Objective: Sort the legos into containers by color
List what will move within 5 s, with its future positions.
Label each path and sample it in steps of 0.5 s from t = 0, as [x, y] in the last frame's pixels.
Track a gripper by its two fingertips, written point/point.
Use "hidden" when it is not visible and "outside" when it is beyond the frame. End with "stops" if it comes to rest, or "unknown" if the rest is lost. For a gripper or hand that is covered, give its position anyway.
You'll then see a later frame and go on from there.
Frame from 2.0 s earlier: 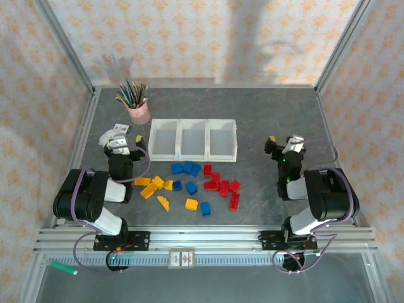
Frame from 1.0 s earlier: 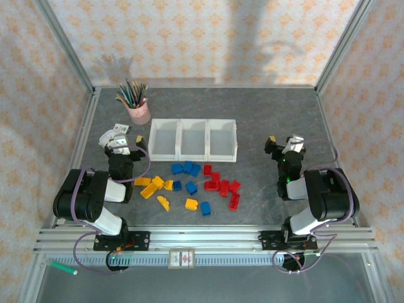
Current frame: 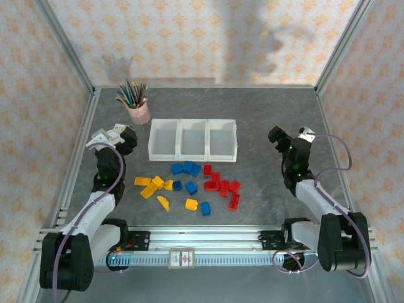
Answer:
robot's left gripper: [108, 139]/[125, 127] [126, 152]/[144, 142] [156, 171]/[173, 168] [164, 168]/[180, 166] [165, 164]/[181, 163] [160, 164]/[175, 163] [166, 165]/[182, 166] [172, 163]/[184, 165] [170, 168]/[179, 170] [170, 165]/[177, 166] [156, 140]/[163, 139]
robot's right gripper: [278, 128]/[294, 140] [250, 136]/[268, 145] [219, 160]/[239, 162] [218, 163]/[238, 165] [218, 162]/[238, 164] [218, 162]/[238, 164] [218, 162]/[238, 164] [218, 161]/[238, 164] [218, 161]/[238, 164] [217, 159]/[237, 161] [206, 150]/[226, 152]

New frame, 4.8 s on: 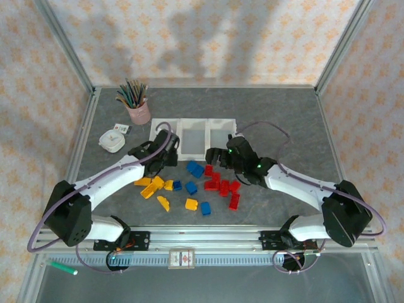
robot's left gripper: [165, 153]/[172, 154] [158, 132]/[164, 131] [156, 131]/[169, 129] [161, 147]/[174, 146] [174, 172]/[187, 172] [179, 167]/[193, 168] [184, 161]/[197, 162] [188, 162]/[202, 164] [188, 161]/[199, 163] [188, 162]/[196, 162] [182, 160]/[189, 161]
robot's right gripper: [210, 154]/[230, 156] [207, 148]/[227, 151] [208, 146]/[228, 149] [213, 154]/[234, 157] [217, 164]/[237, 167] [219, 161]/[239, 165] [220, 162]/[240, 166] [221, 161]/[241, 166] [221, 162]/[242, 166] [222, 161]/[242, 166] [220, 160]/[240, 163]

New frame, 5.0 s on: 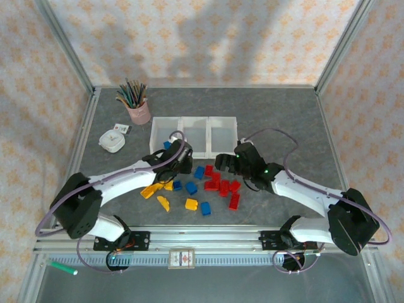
robot's left gripper: [182, 160]/[188, 161] [157, 134]/[164, 133] [159, 126]/[169, 124] [160, 127]/[171, 125] [176, 156]/[189, 157] [186, 173]/[200, 176] [190, 170]/[203, 174] [192, 168]/[199, 170] [189, 164]/[196, 166] [166, 142]/[172, 142] [160, 129]/[168, 127]
robot's right gripper: [219, 160]/[240, 163] [206, 155]/[226, 157] [204, 148]/[224, 150] [210, 147]/[230, 150] [220, 162]/[240, 165] [226, 169]/[245, 173] [226, 169]/[245, 172] [226, 169]/[245, 172] [224, 165]/[244, 168] [208, 158]/[228, 160] [201, 152]/[221, 153]

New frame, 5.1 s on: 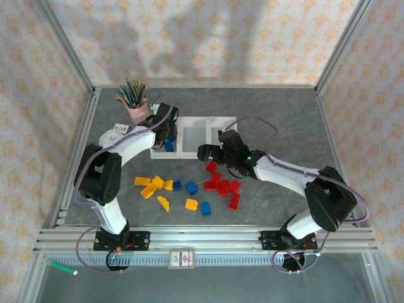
blue lego brick: [191, 187] [191, 187] [191, 187] hidden hidden hidden hidden hidden hidden hidden [162, 136]
robot's left gripper: [160, 128]/[169, 126] [158, 131]/[171, 129] [171, 162]/[184, 161] [182, 185]/[196, 182] [187, 188]/[198, 185] [191, 185]/[198, 184] [186, 167]/[193, 166] [160, 137]/[166, 135] [156, 131]/[167, 129] [156, 135]/[169, 133] [169, 166]/[182, 165]
robot's right gripper: [201, 151]/[221, 153] [203, 154]/[223, 154] [212, 169]/[232, 169] [218, 177]/[238, 176] [223, 176]/[243, 177] [223, 176]/[243, 176] [215, 166]/[235, 166] [206, 155]/[225, 157] [206, 153]/[224, 155] [207, 158]/[227, 159] [209, 178]/[228, 176]

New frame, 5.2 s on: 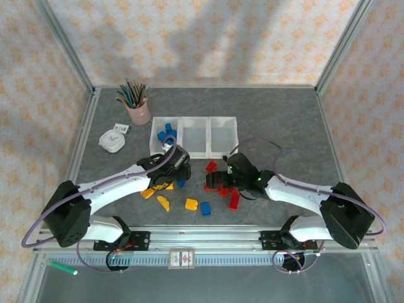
blue lego brick: [181, 181] [181, 181] hidden hidden hidden hidden hidden [168, 141] stops
robot's left gripper: [173, 171]/[186, 170] [176, 177]/[188, 178] [180, 179]/[187, 179] [180, 172]/[184, 173] [160, 132]/[165, 132] [158, 131]/[168, 130] [167, 145]/[179, 144] [195, 189]/[208, 190] [197, 210]/[211, 209] [201, 208]/[214, 208] [205, 204]/[212, 204]
robot's right gripper: [209, 180]/[228, 178] [211, 178]/[230, 177] [211, 177]/[231, 176] [209, 171]/[228, 170] [200, 156]/[220, 156] [203, 152]/[223, 154] [213, 155]/[233, 157] [226, 177]/[246, 180] [228, 185]/[248, 188] stops

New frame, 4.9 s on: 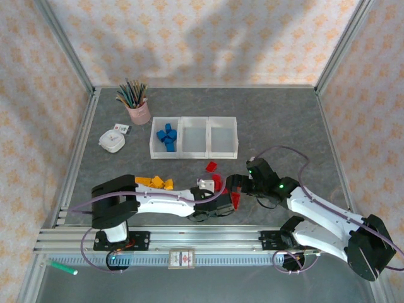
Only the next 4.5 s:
robot's left gripper: [205, 205]/[212, 205] [193, 165]/[200, 164] [156, 136]/[163, 134] [157, 137]/[169, 135] [159, 145]/[176, 142] [157, 158]/[177, 154] [157, 158]/[177, 153] [157, 158]/[177, 153] [151, 153]/[171, 147] [150, 147]/[170, 139]
robot's right gripper: [229, 183]/[249, 186] [220, 167]/[239, 169] [207, 153]/[225, 156] [207, 149]/[226, 152] [206, 162]/[226, 162] [205, 165]/[222, 166] [205, 164]/[216, 165] [209, 165]/[215, 165] [197, 154]/[203, 155] [190, 129]/[196, 129]

